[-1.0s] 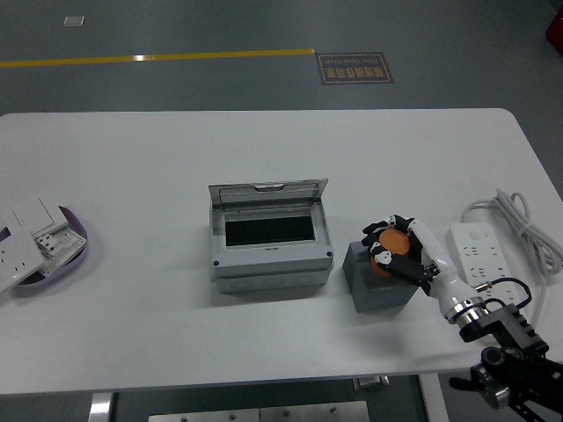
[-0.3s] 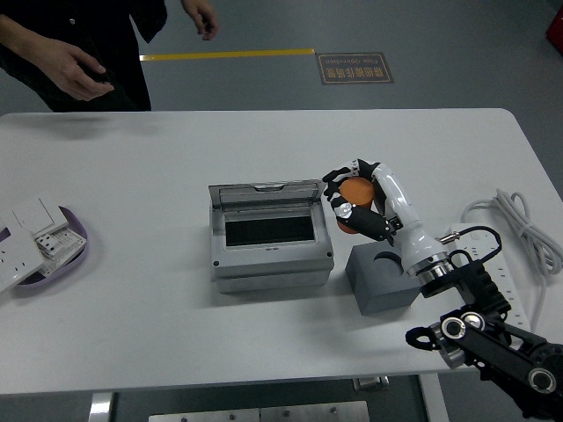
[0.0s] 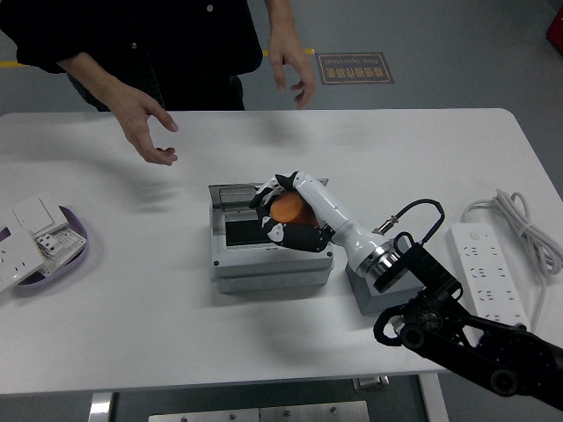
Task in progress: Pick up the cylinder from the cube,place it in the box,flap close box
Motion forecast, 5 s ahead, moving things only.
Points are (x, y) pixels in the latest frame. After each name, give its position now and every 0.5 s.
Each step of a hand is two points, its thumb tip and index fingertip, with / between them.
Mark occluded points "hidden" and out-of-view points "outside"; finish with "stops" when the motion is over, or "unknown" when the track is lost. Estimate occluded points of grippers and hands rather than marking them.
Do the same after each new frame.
orange cylinder: (294, 212) (275, 229) (276, 229) (274, 230) (268, 236) (273, 246) hidden hidden hidden hidden hidden
transparent hinged box lid: (268, 193) (268, 193) (267, 186) (270, 184) (270, 183) (268, 184) (268, 189) (268, 205) (271, 226) stops
black and white robot hand: (265, 221)/(252, 205) (250, 240)/(239, 225) (252, 237)/(241, 224) (249, 238)/(233, 217) (245, 230)/(231, 201) (251, 188)/(242, 154) (260, 170)/(253, 140) (265, 213)/(258, 183) (279, 207)/(275, 179) (399, 149)/(392, 105) (494, 121)/(500, 75)
human hand on the left: (176, 129)/(176, 158) (236, 171)/(211, 212) (238, 170)/(211, 209) (238, 165)/(211, 208) (239, 164)/(211, 206) (241, 164)/(211, 206) (243, 167)/(211, 207) (244, 170)/(211, 211) (216, 149)/(182, 187) outside outside
human hand on the right: (281, 89)/(299, 108) (287, 171)/(323, 199) (293, 168)/(325, 201) (296, 165)/(327, 203) (297, 163)/(327, 202) (297, 163)/(327, 203) (296, 165)/(327, 203) (298, 166)/(331, 194) (309, 167)/(341, 181) (133, 98)/(143, 98) outside

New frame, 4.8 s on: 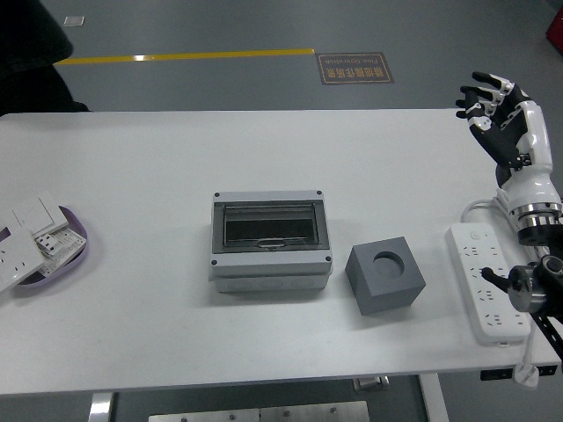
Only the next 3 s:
black and white robot hand: (471, 121)/(473, 76) (529, 121)/(539, 75) (543, 127)/(548, 88) (555, 131)/(556, 98) (551, 128)/(558, 88) (538, 122)/(551, 79) (533, 121)/(545, 80)

